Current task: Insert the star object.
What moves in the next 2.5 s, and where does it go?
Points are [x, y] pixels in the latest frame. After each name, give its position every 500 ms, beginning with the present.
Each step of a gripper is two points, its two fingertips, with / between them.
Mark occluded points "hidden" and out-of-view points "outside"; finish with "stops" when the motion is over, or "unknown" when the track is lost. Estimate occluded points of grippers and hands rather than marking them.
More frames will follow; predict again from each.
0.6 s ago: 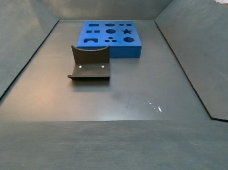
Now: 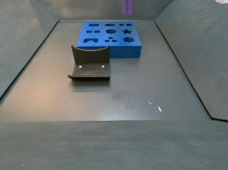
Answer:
purple star peg: [128, 4] [129, 12] [128, 15] [126, 16] [128, 17] [129, 18]
robot gripper: outside outside [123, 3]/[135, 3] [121, 5]/[132, 4] [123, 8]/[134, 8] [124, 10]/[135, 10]

